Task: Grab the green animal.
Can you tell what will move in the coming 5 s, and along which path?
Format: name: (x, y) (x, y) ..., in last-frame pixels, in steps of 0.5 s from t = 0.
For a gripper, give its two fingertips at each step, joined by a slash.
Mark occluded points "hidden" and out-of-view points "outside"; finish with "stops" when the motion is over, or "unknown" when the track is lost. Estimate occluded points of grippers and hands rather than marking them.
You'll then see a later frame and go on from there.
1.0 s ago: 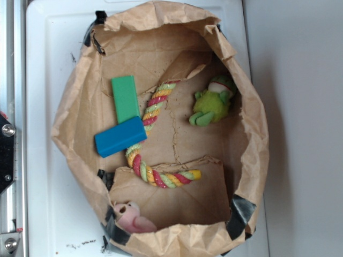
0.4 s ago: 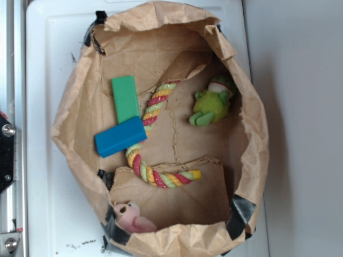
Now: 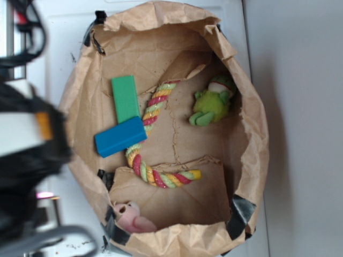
black robot gripper: (60, 120)/(63, 156) (140, 114)/(142, 151) (158, 106)/(162, 142) (140, 105)/(149, 138) (144, 106)/(152, 139) (151, 107)/(159, 139) (165, 106)/(173, 138) (181, 106)/(190, 136) (197, 105)/(206, 134) (200, 105)/(210, 134) (208, 108)/(221, 134)

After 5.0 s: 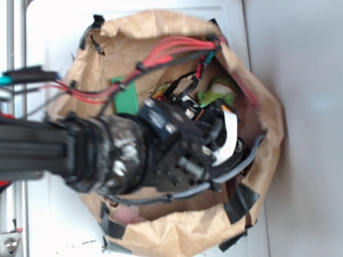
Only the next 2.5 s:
green plush frog: (215, 103) (217, 109) (219, 114) (219, 118) (215, 113) (213, 95)
black robot gripper: (208, 108)/(221, 134) (211, 111)/(221, 133) (213, 114)/(221, 132) (214, 116)/(220, 131) (209, 110)/(214, 124) (208, 91)/(211, 107)

